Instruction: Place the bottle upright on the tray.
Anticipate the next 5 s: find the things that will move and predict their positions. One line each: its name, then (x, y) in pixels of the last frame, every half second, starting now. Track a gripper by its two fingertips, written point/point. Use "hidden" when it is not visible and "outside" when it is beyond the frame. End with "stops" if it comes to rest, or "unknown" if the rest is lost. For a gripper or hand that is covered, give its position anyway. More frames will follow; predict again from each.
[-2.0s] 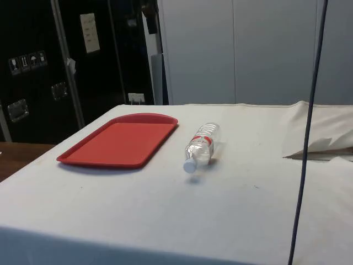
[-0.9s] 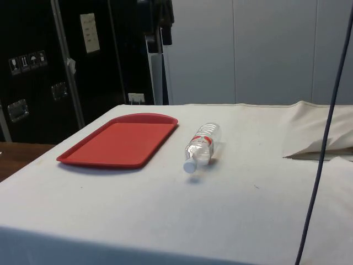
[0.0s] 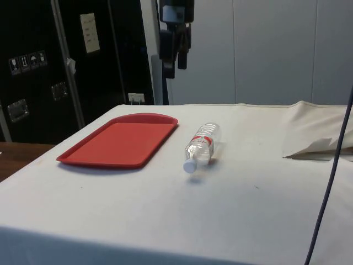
black two-finger gripper: (169, 78)/(182, 68) (170, 92)/(183, 82) (180, 94)/(192, 84) (193, 99)/(203, 89) (196, 111)/(206, 100) (198, 120)/(208, 108) (199, 122)/(206, 109) (201, 124)/(204, 111) (202, 126)/(202, 112) (204, 124)/(201, 112) (207, 123)/(201, 110)

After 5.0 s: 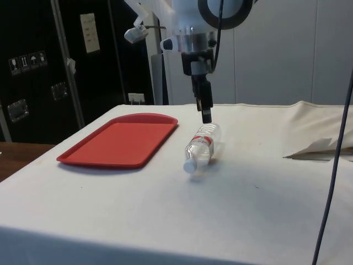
black two-finger gripper: (207, 123)/(201, 110) (205, 123)/(197, 111) (206, 122)/(197, 111) (206, 122)/(196, 111) (208, 124)/(196, 113) (211, 124)/(196, 114) (213, 125)/(196, 115) (215, 125)/(195, 116) (216, 126)/(194, 118) (217, 127)/(193, 119) (218, 128)/(192, 121)

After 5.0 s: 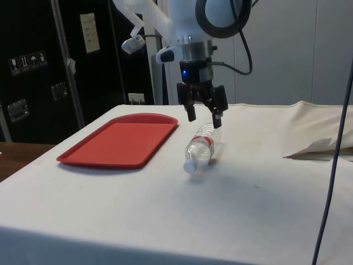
black two-finger gripper: (218, 128)/(192, 121) (219, 128)/(192, 122) (218, 130)/(190, 125) (218, 131)/(188, 127) (220, 131)/(189, 128) (221, 130)/(189, 128) (220, 130)/(188, 129) (221, 129)/(187, 130) (220, 129)/(187, 130) (218, 131)/(184, 130) (215, 133)/(181, 131)

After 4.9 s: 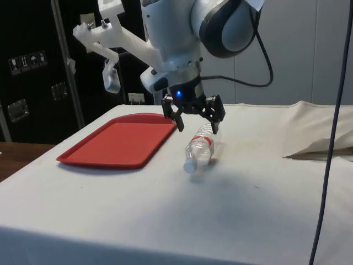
black two-finger gripper: (215, 133)/(181, 131) (214, 136)/(180, 132) (213, 143)/(178, 138) (212, 149)/(177, 144) (214, 150)/(179, 146) (217, 151)/(182, 148) (219, 152)/(184, 149) (221, 150)/(186, 148) (221, 151)/(186, 149) (219, 153)/(185, 150) (217, 155)/(185, 152)

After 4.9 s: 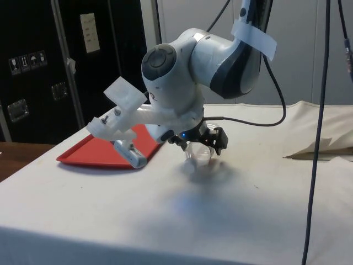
clear plastic bottle with red label: (202, 145) (202, 145) (201, 142) (197, 130) (192, 118) (185, 107) (179, 98) (172, 89) (165, 82) (158, 77) (152, 74)
black two-finger gripper: (218, 155)/(184, 151) (215, 156)/(186, 153) (207, 151)/(189, 149) (203, 139)/(186, 136) (198, 126)/(181, 124) (191, 116)/(175, 113) (185, 106)/(168, 103) (177, 98)/(161, 94) (170, 91)/(154, 86) (162, 85)/(148, 81) (155, 83)/(142, 78)

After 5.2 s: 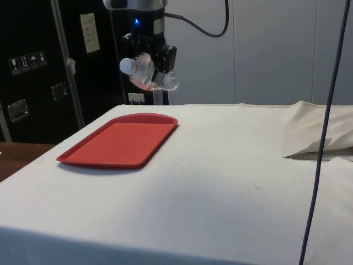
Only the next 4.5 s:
clear plastic bottle with red label: (150, 73) (144, 73) (137, 73) (129, 73) (121, 72) (114, 71) (111, 73) (108, 75) (105, 75) (101, 70)
black two-finger gripper: (152, 82)/(139, 77) (145, 81)/(133, 76) (137, 80)/(126, 74) (128, 78)/(119, 72) (120, 77)/(113, 71) (111, 75)/(106, 69) (108, 77)/(103, 70) (104, 78)/(101, 71) (100, 77)/(98, 70) (97, 73)/(96, 66)

